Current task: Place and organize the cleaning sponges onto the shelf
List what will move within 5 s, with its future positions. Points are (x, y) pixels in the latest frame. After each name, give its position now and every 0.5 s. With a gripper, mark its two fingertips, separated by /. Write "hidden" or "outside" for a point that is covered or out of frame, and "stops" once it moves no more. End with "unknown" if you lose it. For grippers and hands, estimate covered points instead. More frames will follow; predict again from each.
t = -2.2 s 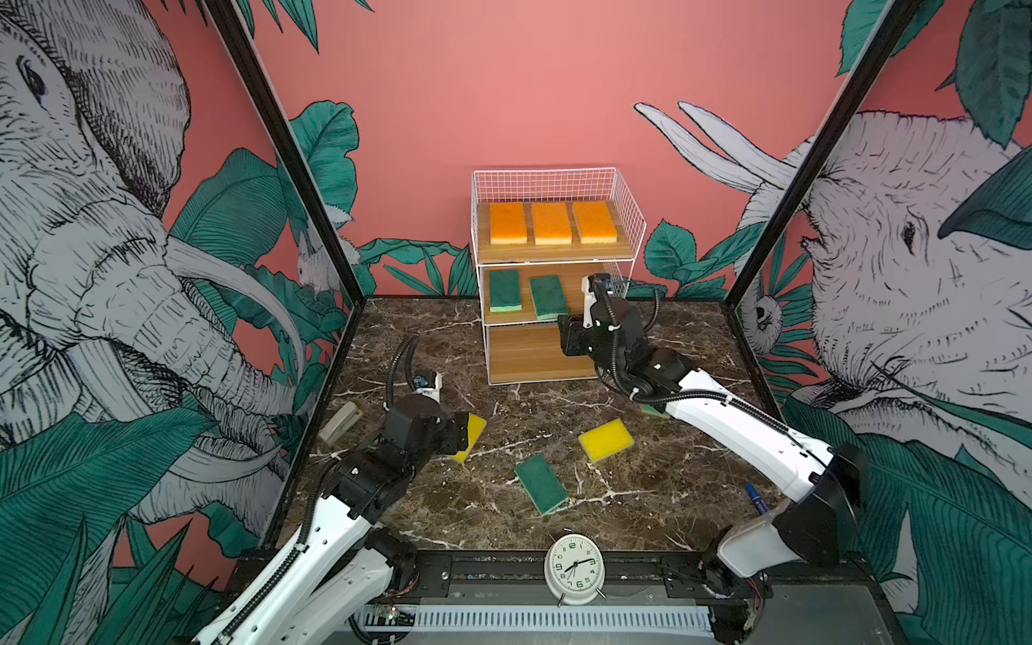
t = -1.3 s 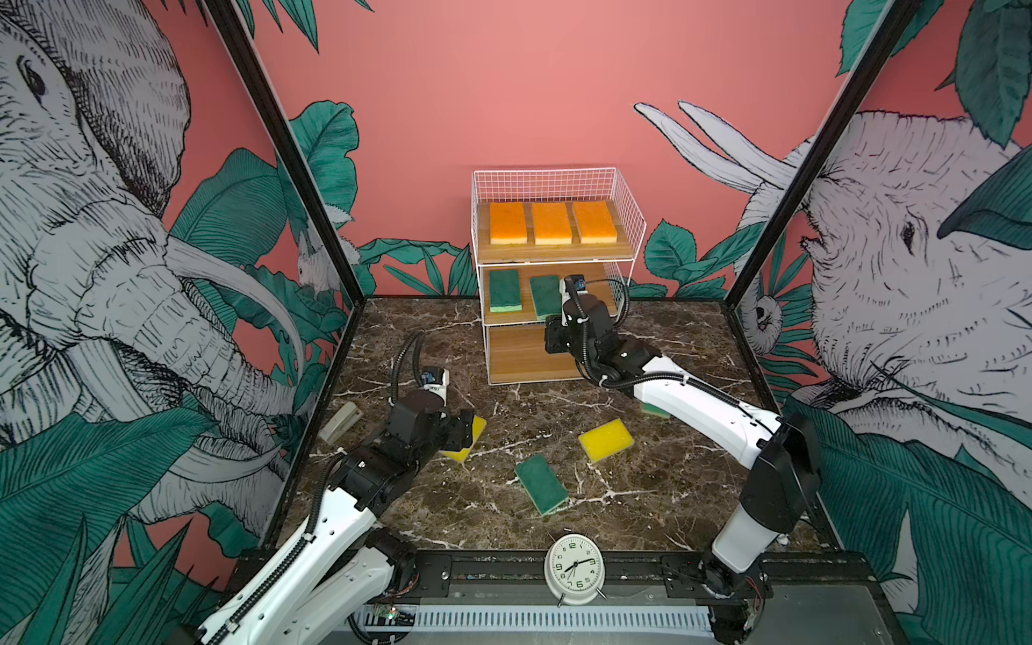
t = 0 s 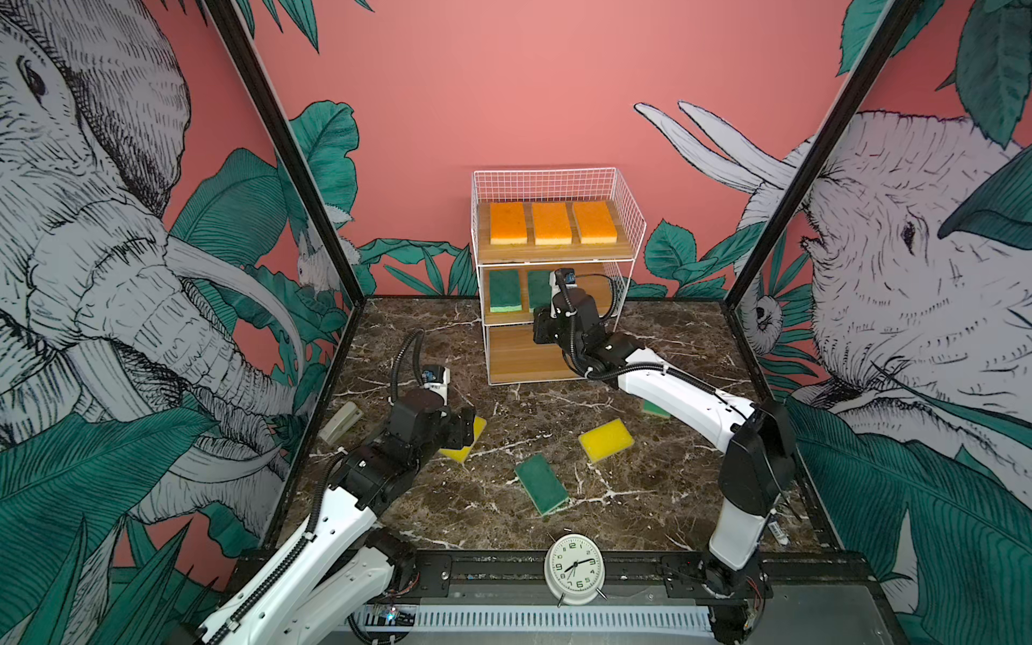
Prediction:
dark green sponge: (542, 484) (542, 484) (542, 484) (542, 484) (542, 484) (542, 484) (542, 484) (542, 484) (543, 484) (551, 482) (567, 476)
left gripper: (443, 402)/(471, 408) (443, 402)/(471, 408) (443, 402)/(471, 408) (443, 402)/(470, 408) (441, 404)/(467, 410) (437, 408)/(464, 416) (445, 419)/(469, 431) (492, 436)/(509, 455) (523, 451)/(535, 475) (541, 452)/(549, 477) (552, 442)/(560, 463)
right gripper: (539, 310)/(548, 308) (538, 309)/(548, 307) (537, 307)/(547, 306) (538, 307)/(548, 306) (552, 324)/(562, 322) (590, 355)/(608, 353) (624, 387)/(647, 384) (613, 410)/(635, 403) (605, 435)/(625, 420) (596, 451)/(616, 431) (585, 466)/(605, 442)

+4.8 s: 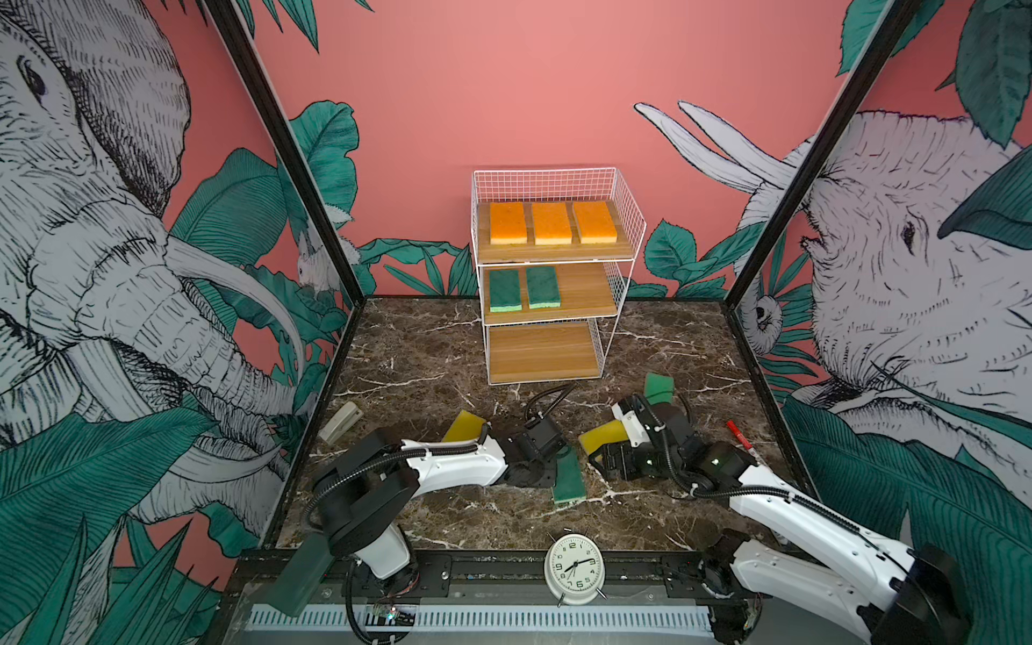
dark green sponge: (566, 477) (569, 474) (568, 474) (566, 474) hidden hidden hidden (572, 443) (576, 394) (580, 338) (586, 302)
left gripper: (556, 445)/(563, 466) (541, 435)/(552, 456) (498, 431)/(515, 452) (481, 435)/(501, 453) (473, 441)/(496, 457) (470, 442)/(494, 457) (469, 442)/(493, 456) (469, 433)/(493, 448) (465, 423)/(490, 436) (459, 412)/(486, 423) (458, 404)/(485, 414)
right gripper: (589, 460)/(609, 437) (577, 477)/(597, 452) (555, 474)/(584, 456) (545, 473)/(582, 462) (542, 471)/(581, 463) (550, 468)/(580, 461) (553, 466)/(582, 460) (559, 453)/(588, 446) (564, 406)/(593, 398) (570, 354)/(597, 346) (575, 319)/(602, 311)

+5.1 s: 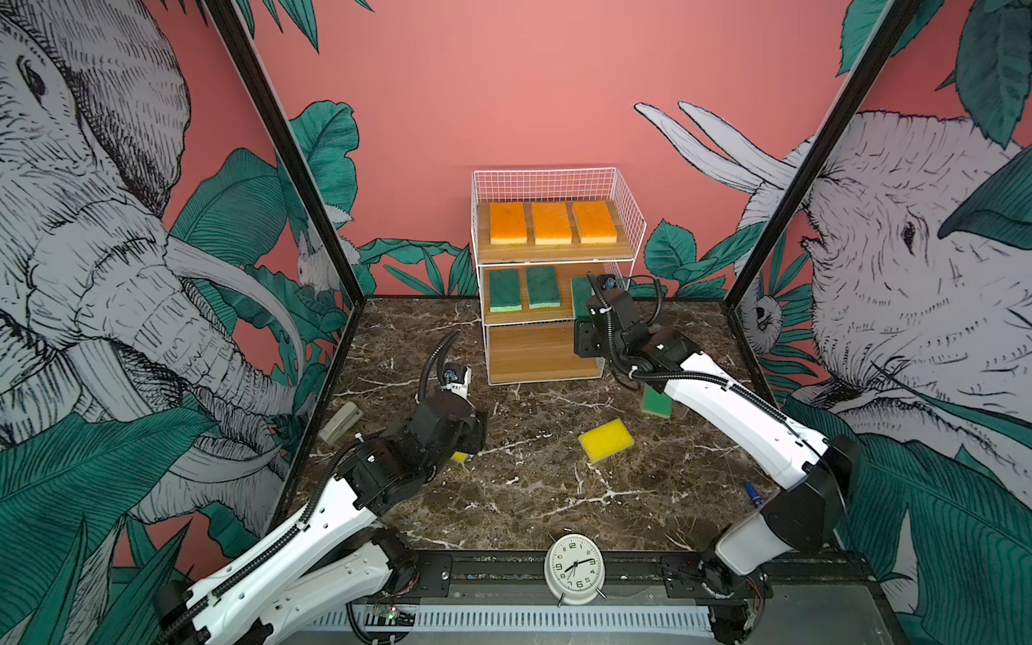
left gripper: (458, 403)/(485, 413) (461, 401)/(489, 410) (464, 399)/(491, 409) (466, 397)/(493, 407) (467, 395)/(495, 405) (468, 395)/(495, 405) (466, 397)/(493, 406) (460, 400)/(487, 410) (466, 397)/(493, 406) (457, 391)/(488, 395) (453, 389)/(485, 390)
right gripper: (576, 318)/(603, 310) (569, 312)/(597, 305) (566, 308)/(595, 301) (567, 304)/(596, 299) (567, 301)/(596, 296) (568, 300)/(598, 295) (564, 300)/(603, 295) (576, 311)/(609, 306) (587, 343)/(614, 337) (589, 333)/(606, 329) (585, 328)/(598, 324)

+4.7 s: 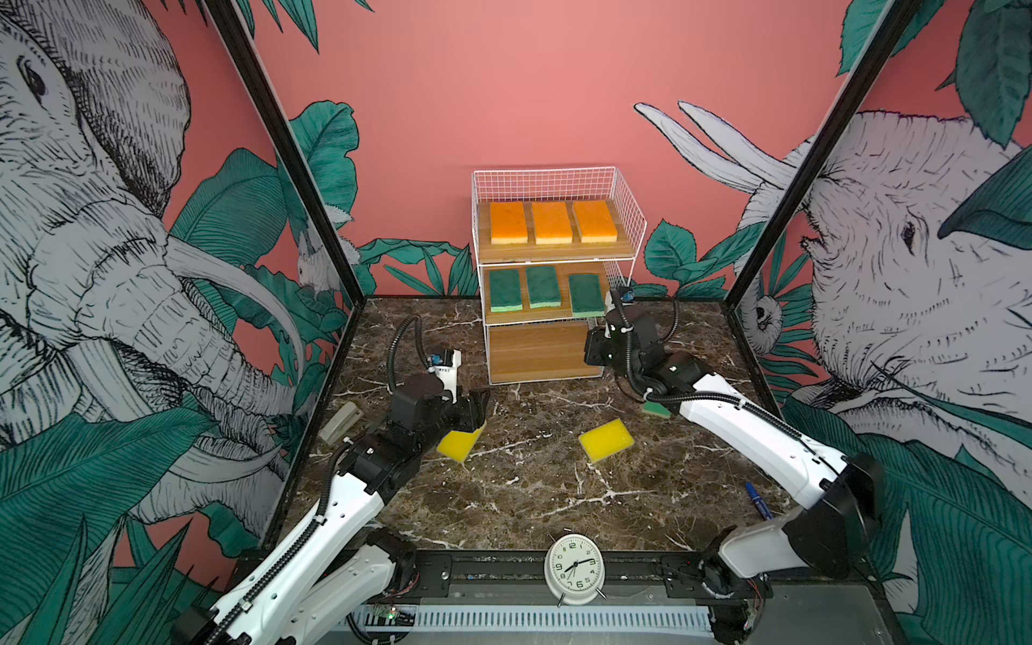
right gripper: (590, 329)/(603, 326) (582, 327)/(594, 323) (575, 324)/(587, 319) (573, 316)/(584, 313) (571, 311)/(582, 308) (572, 309)/(584, 306) (572, 308)/(583, 306) (571, 308)/(582, 306) (568, 307)/(579, 304) (569, 311)/(581, 307) (579, 317)/(591, 314)

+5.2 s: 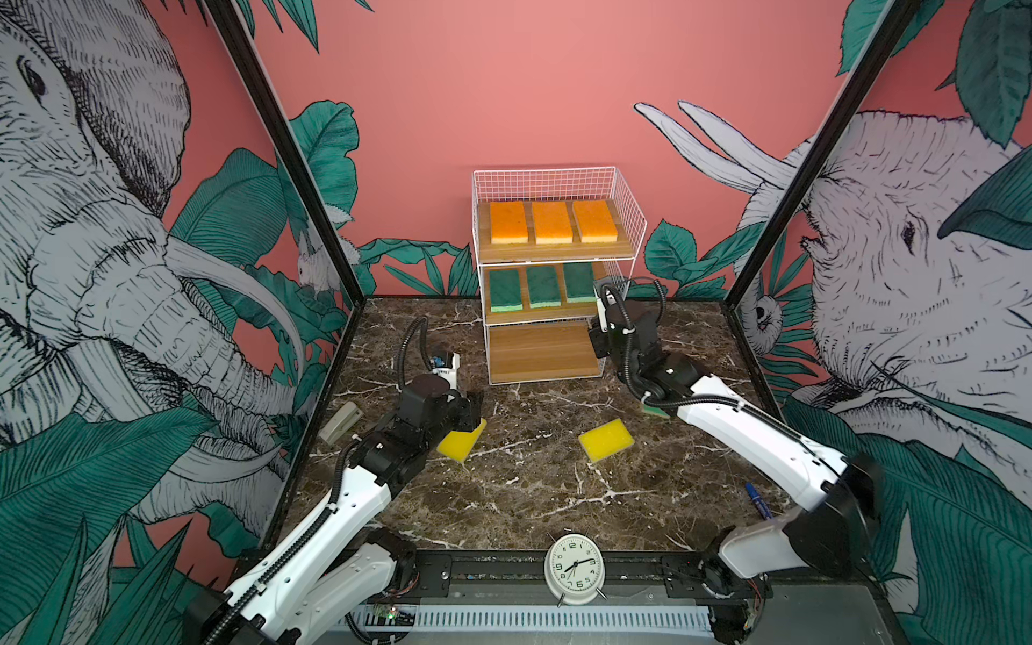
yellow sponge: (463, 437) (463, 437) (463, 437) (463, 437) (462, 434) (467, 429) hidden hidden hidden (526, 360) (516, 354)
left gripper: (447, 390)/(479, 392) (437, 400)/(467, 405) (440, 418)/(469, 426) (451, 427)/(479, 438) (452, 423)/(481, 431) (458, 421)/(485, 430) (470, 419)/(494, 430) (483, 405)/(508, 415) (498, 387)/(525, 394) (511, 370)/(540, 373) (502, 364)/(531, 367)
right gripper: (590, 321)/(603, 318) (627, 362)/(642, 358) (652, 384)/(668, 378) (655, 389)/(672, 382) (657, 393)/(673, 387) (659, 397)/(675, 391) (661, 399)/(678, 393) (660, 402)/(677, 395) (657, 406)/(675, 399) stops

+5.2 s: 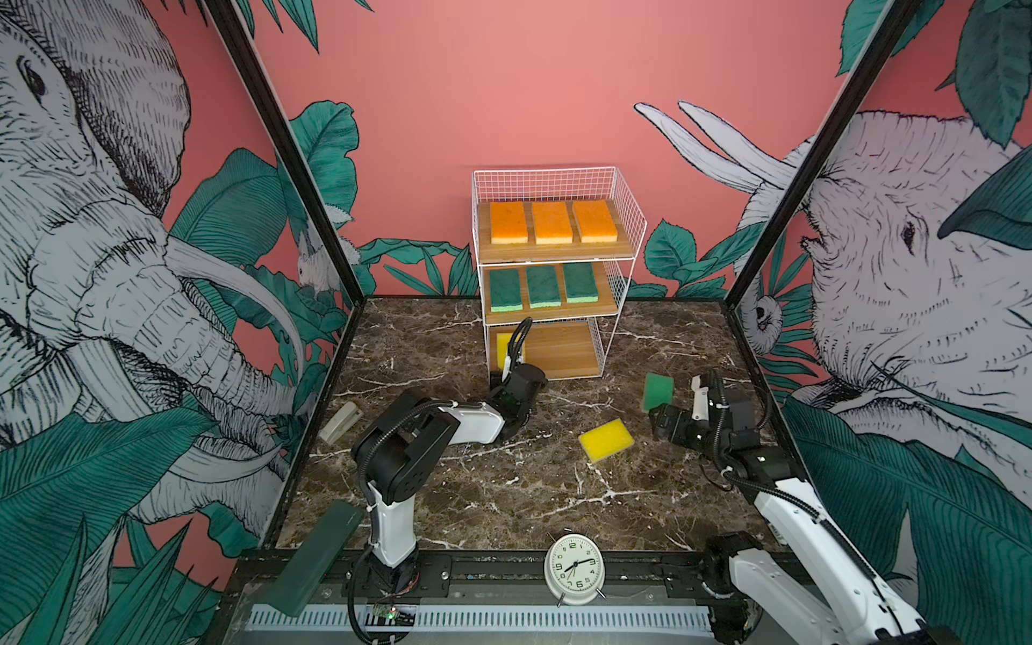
left gripper: (497, 363)/(526, 364) (498, 360)/(527, 361) (495, 358)/(524, 359) (491, 361)/(524, 360) (490, 363)/(531, 360) (500, 379)/(539, 379) (485, 395)/(521, 402) (444, 399)/(474, 405) (425, 400)/(454, 406) stops
right gripper: (650, 411)/(669, 403) (648, 411)/(668, 403) (648, 412)/(668, 404) (648, 413)/(668, 405) (648, 413)/(668, 405) (645, 416)/(664, 408) (621, 424)/(640, 414) (566, 418)/(581, 407) (529, 393)/(541, 384) (515, 374)/(526, 368) (516, 374)/(526, 368)

